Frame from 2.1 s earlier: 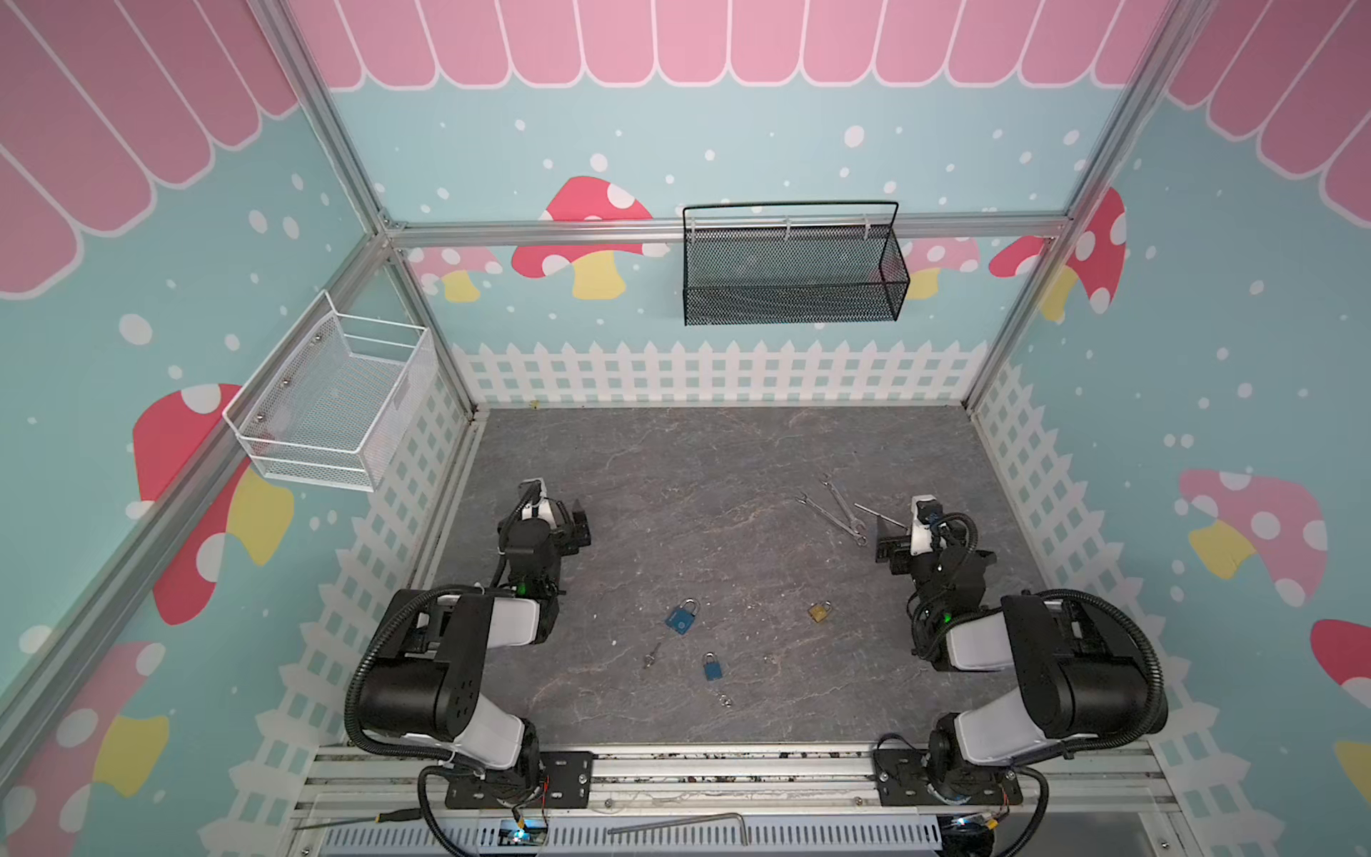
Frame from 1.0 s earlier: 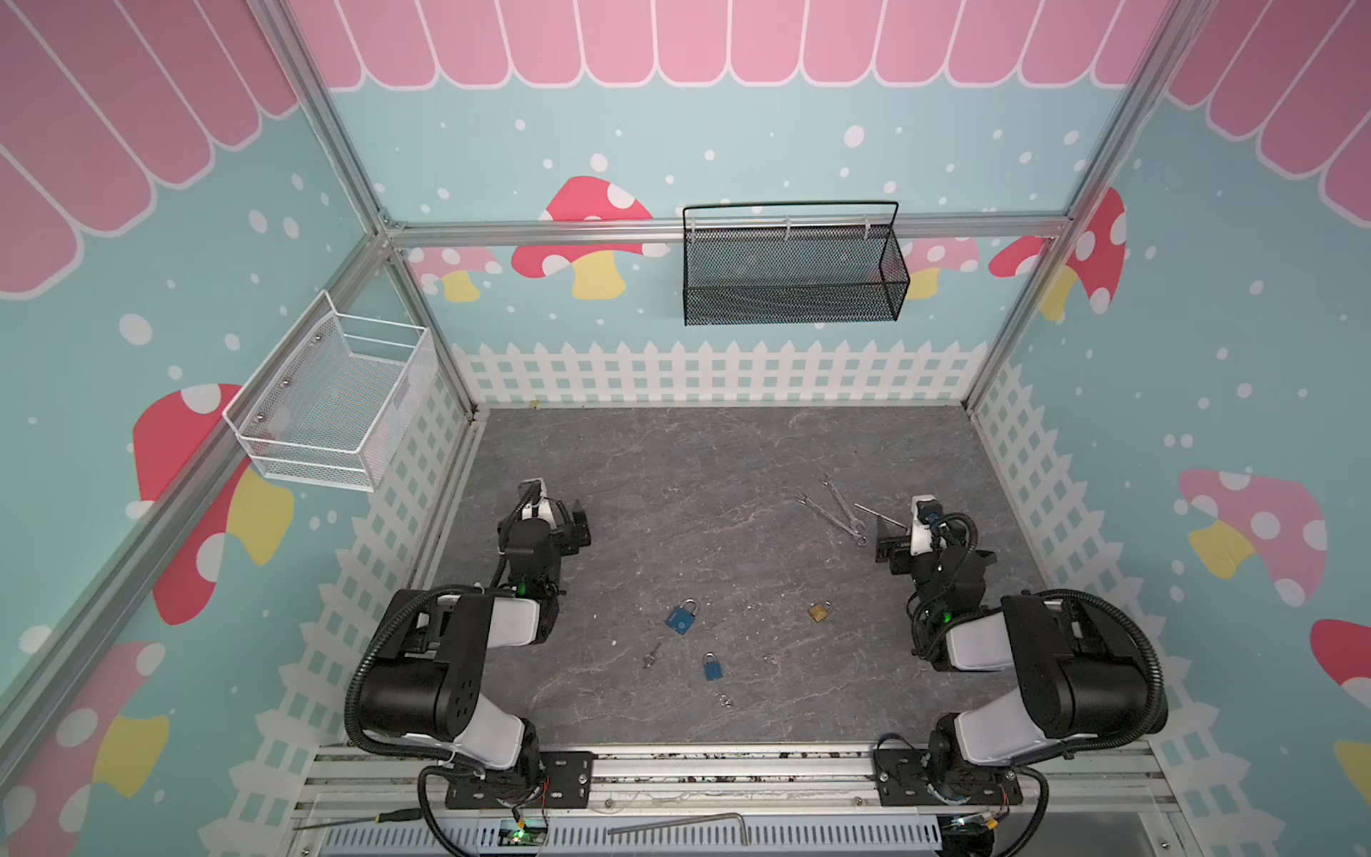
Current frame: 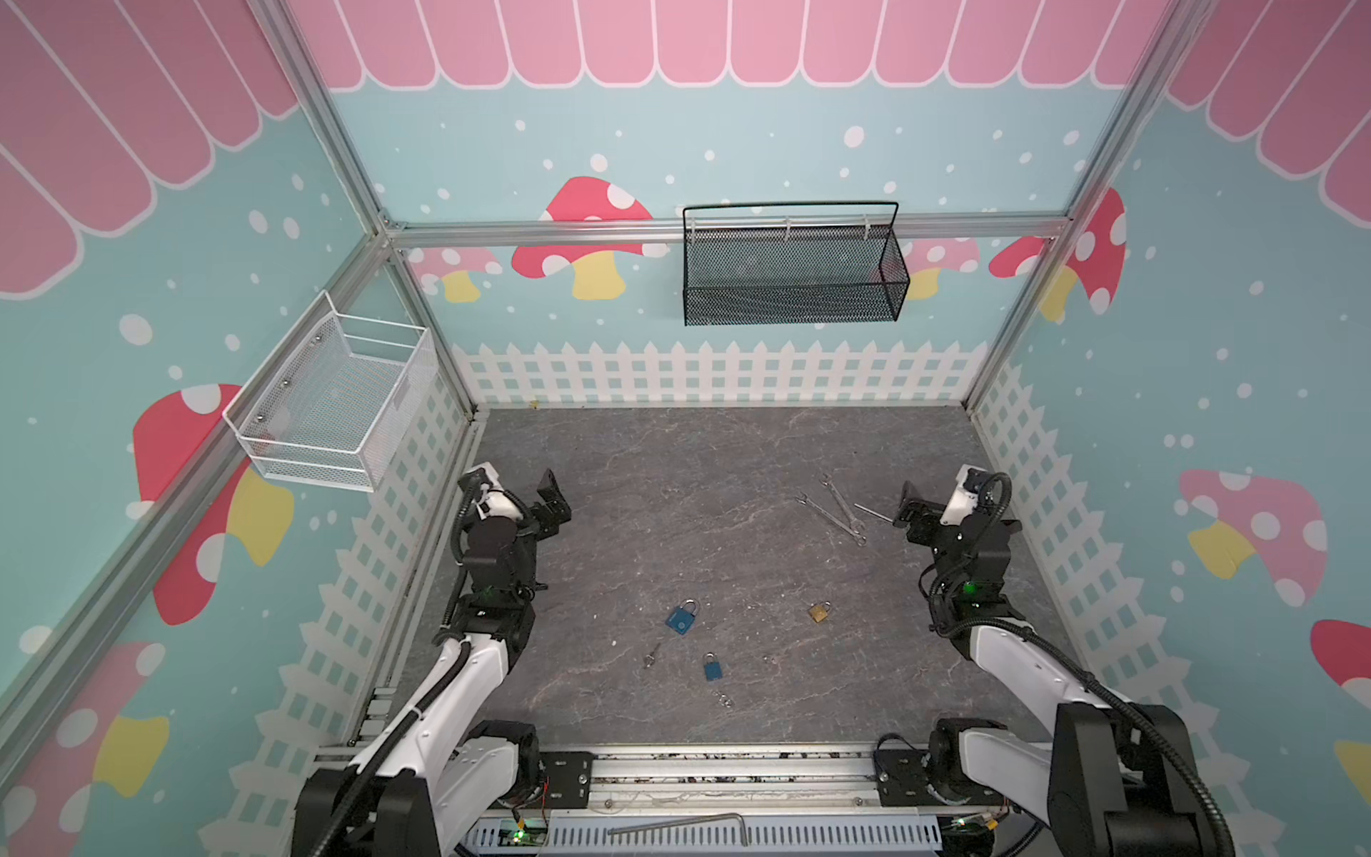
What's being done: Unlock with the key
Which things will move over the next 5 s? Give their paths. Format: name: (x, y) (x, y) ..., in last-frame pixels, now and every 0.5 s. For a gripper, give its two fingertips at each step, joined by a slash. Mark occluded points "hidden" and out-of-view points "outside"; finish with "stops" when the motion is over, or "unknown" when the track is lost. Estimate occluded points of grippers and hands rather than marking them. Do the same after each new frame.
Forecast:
robot's left gripper: (496, 492)/(549, 473) (506, 519)/(543, 488) (615, 553)/(659, 539) (661, 599)/(710, 593) (651, 610)/(700, 599) (645, 613)/(694, 601) stops
robot's right gripper: (906, 484)/(960, 497) (883, 497)/(928, 512) (812, 536)/(856, 534) (769, 630)/(811, 613) (761, 668)/(791, 652) (757, 667)/(779, 656) (757, 659)/(776, 651) (757, 658)/(773, 653) (763, 659)/(774, 655) (771, 659)/(774, 658) (761, 638)/(762, 638)

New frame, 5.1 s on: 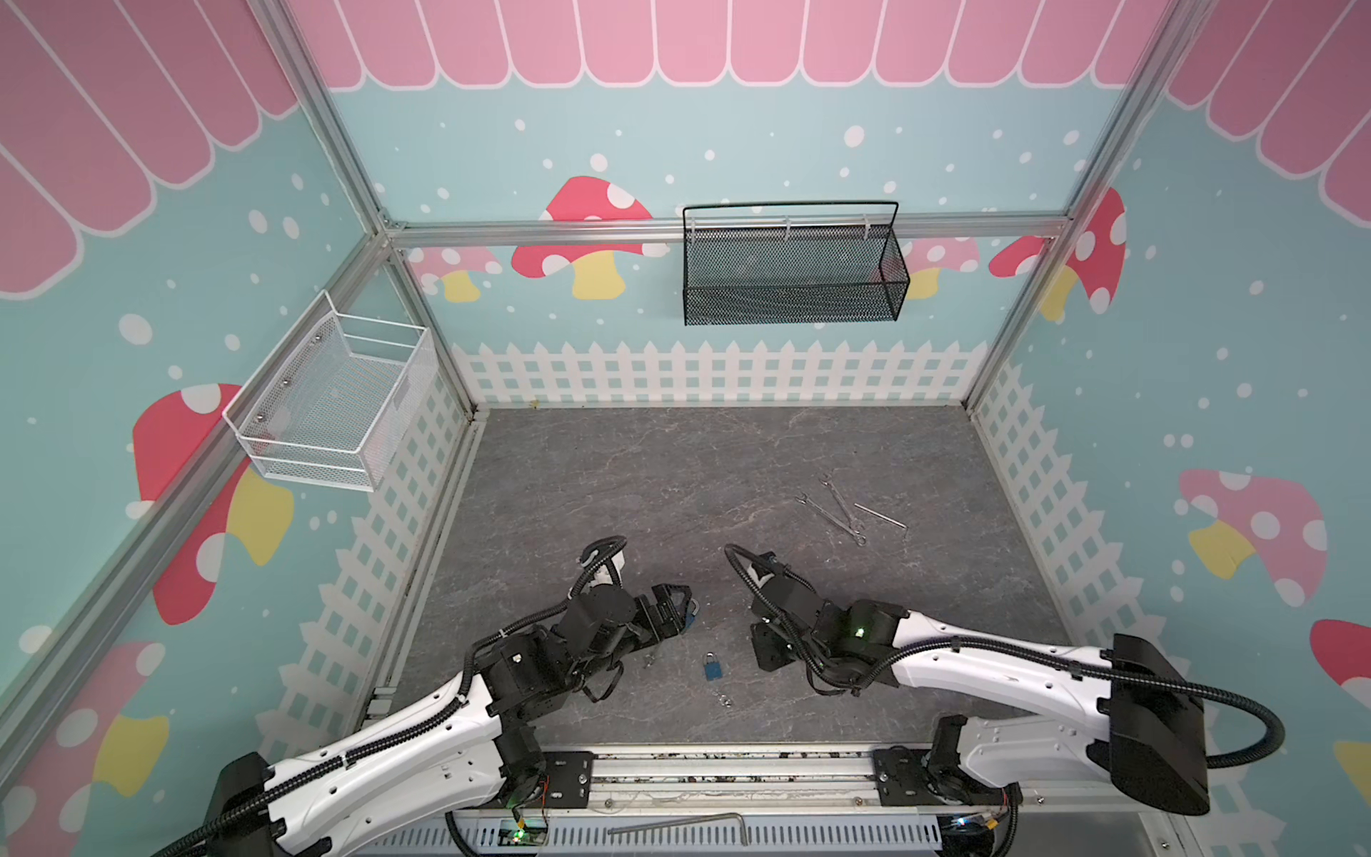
small silver key with ring: hidden hidden (728, 553) (716, 538) (692, 534) (676, 535) (673, 539) (674, 542) (677, 542) (675, 542) (677, 526)
robot's left gripper: (643, 609)/(688, 592) (658, 579)/(696, 567) (668, 561)/(703, 568) (676, 552)/(703, 546) (682, 549)/(679, 521) (687, 533)/(678, 507) (672, 522)/(665, 507) (671, 523)/(667, 515) (675, 524)/(673, 519) (674, 520)/(674, 520) (669, 500)/(669, 500)
robot's right gripper: (758, 631)/(759, 630) (738, 576)/(740, 575) (730, 554)/(731, 553) (720, 538)/(722, 538) (694, 532)/(695, 531) (675, 529)/(676, 528) (679, 533)/(680, 532) (680, 531)/(681, 531) (678, 532)/(679, 531) (678, 533)/(679, 532) (687, 537)/(699, 524)

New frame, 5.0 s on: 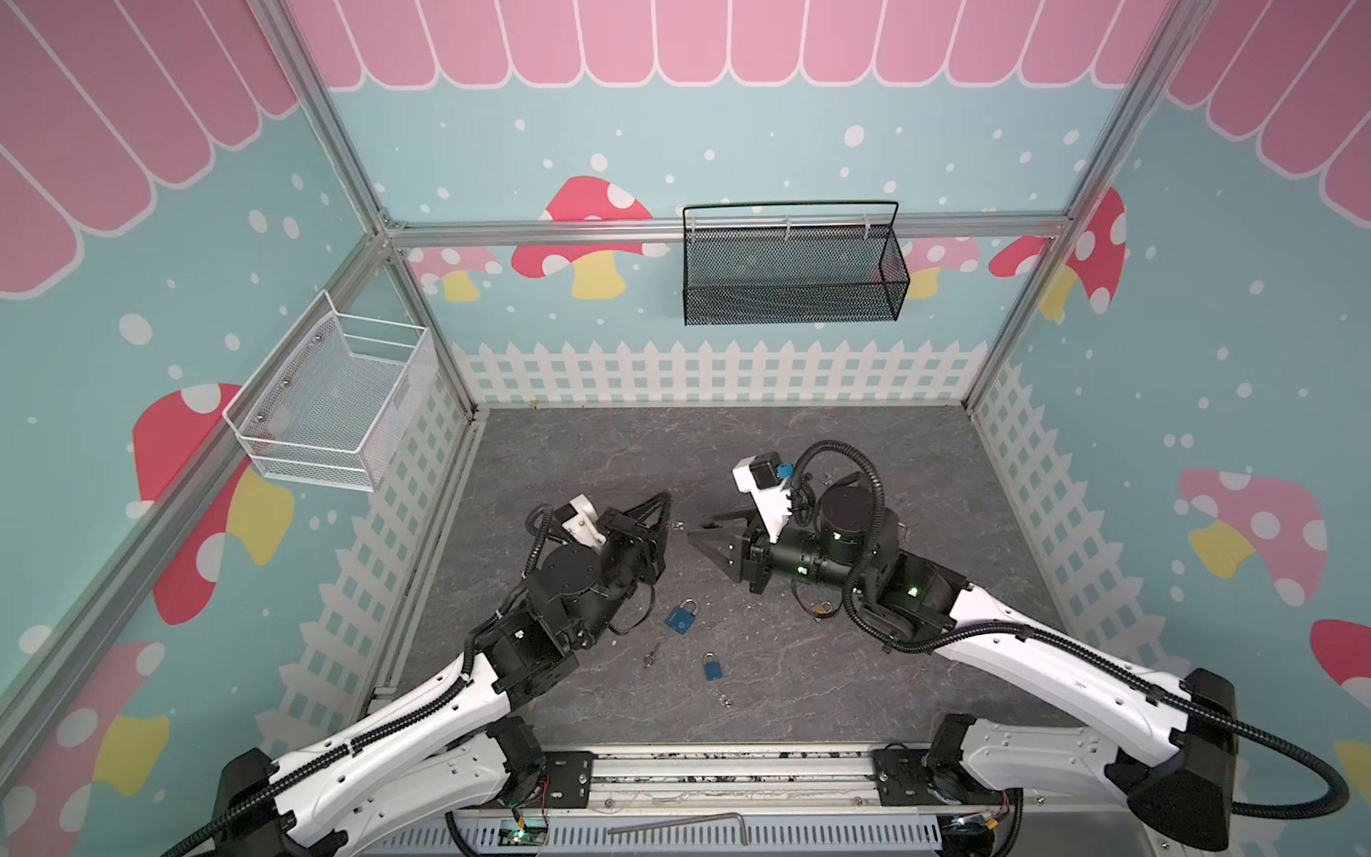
small silver key with ring: (677, 525) (698, 516) (709, 521) (709, 523) (710, 522) (714, 521) (716, 529) (718, 530) (718, 526) (721, 509) (722, 504)
robot's left gripper: (669, 497)/(669, 496) (701, 482)/(701, 482) (719, 480)/(719, 480) (722, 478)/(722, 478) (720, 477)/(721, 477) (692, 482)/(700, 478) (717, 502)/(721, 501) (723, 507)/(725, 507) (724, 504)/(724, 504) (721, 483)/(721, 483) (728, 482)/(728, 482)
robot's right gripper: (690, 536)/(702, 522) (719, 523)/(725, 516) (714, 526)/(714, 523) (711, 520)/(711, 519) (709, 518)/(709, 518) (720, 518)/(720, 518) (718, 529)/(718, 528) (718, 527)/(718, 526) (720, 523)/(720, 523) (726, 517)/(727, 515) (724, 508)/(724, 506)

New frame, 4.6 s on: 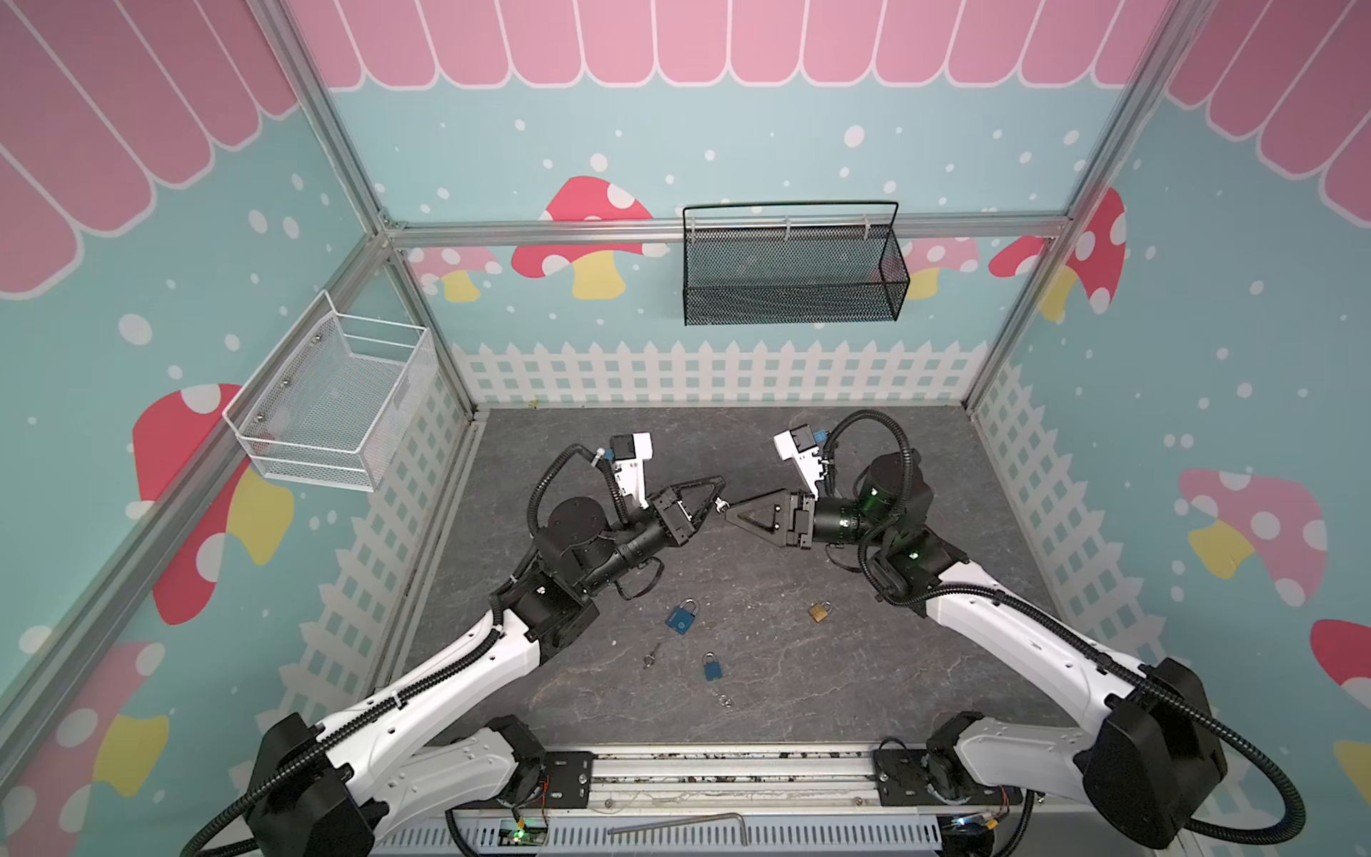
small silver key with ring: (722, 506) (722, 503) (722, 502) (723, 501) (759, 513) (815, 539) (858, 558) (875, 559) (880, 559) hidden hidden
robot's left gripper: (723, 482)/(724, 482) (727, 482)/(727, 482) (727, 480)/(727, 480) (724, 480)/(724, 480) (704, 495)/(719, 492) (754, 566)/(780, 576) (815, 596)/(838, 615) (812, 601)/(833, 619) (814, 608)/(833, 623) stops
robot's right gripper: (727, 514)/(727, 511) (724, 507)/(724, 506) (722, 506)/(722, 505) (722, 506)/(722, 506) (752, 519)/(752, 519) (822, 551)/(823, 551) (869, 565)/(870, 565) stops

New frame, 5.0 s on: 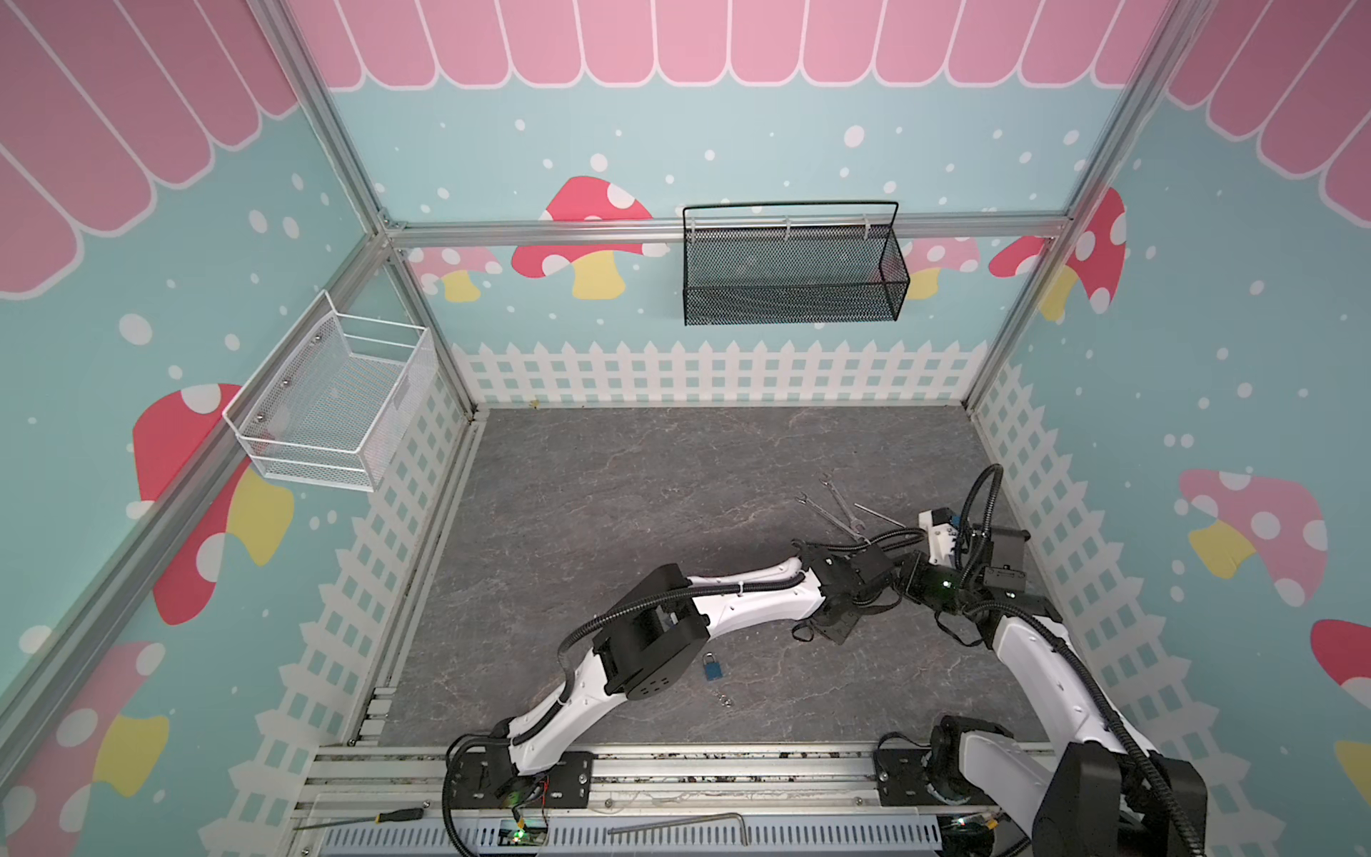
small silver key with ring: hidden hidden (863, 566) (814, 581) (765, 608) (747, 606) (745, 602) (743, 602) (742, 601) (738, 601) hidden
robot's left gripper: (818, 613)/(830, 621) (817, 613)/(825, 618) (792, 590)/(801, 592) (752, 579)/(761, 576) (741, 592)/(749, 586) (733, 591)/(740, 584) (735, 587)/(741, 581) stops
robot's right gripper: (874, 566)/(875, 566) (875, 564)/(876, 565) (873, 562)/(874, 563) (818, 587)/(819, 587) (761, 618)/(762, 618) (751, 610)/(751, 610) (746, 609)/(747, 609) (747, 607)/(748, 607) (746, 604)/(747, 604) stops

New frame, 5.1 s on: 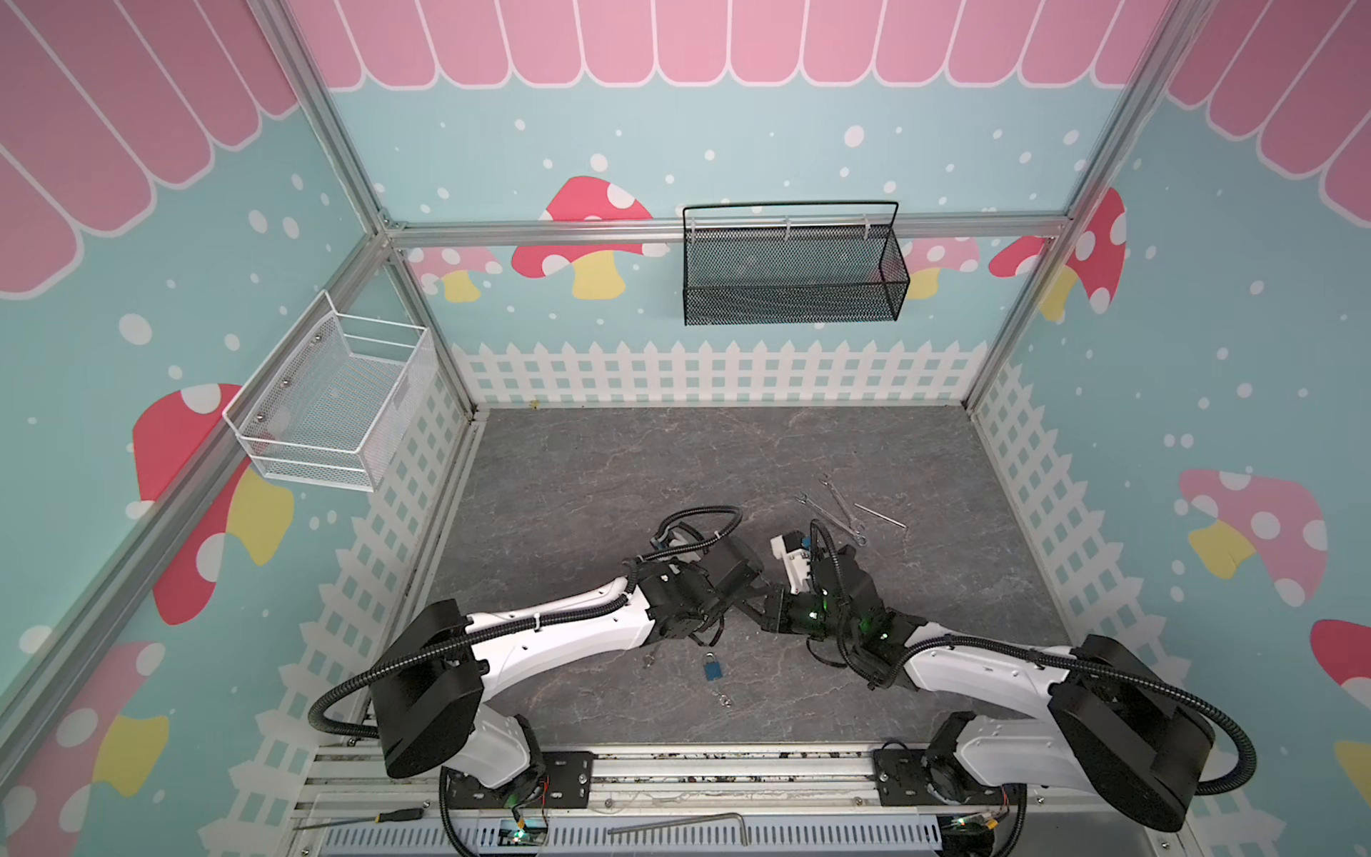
robot's left gripper: (724, 584)/(731, 578) (728, 586)/(734, 579) (733, 578)/(740, 572) (729, 571)/(736, 565) (729, 569)/(737, 563) (730, 569)/(737, 563) (728, 568)/(735, 561) (729, 568)/(736, 562) (730, 566)/(737, 560) (736, 556)/(741, 549) (734, 551)/(739, 544)
robot's right gripper: (735, 600)/(736, 600) (736, 597)/(737, 597) (739, 587)/(740, 587) (733, 583)/(739, 583) (736, 580)/(740, 580) (736, 581)/(737, 581) (737, 580)/(741, 580) (737, 581)/(738, 581) (733, 576)/(733, 576) (738, 565)/(738, 565) (740, 562)/(741, 563)

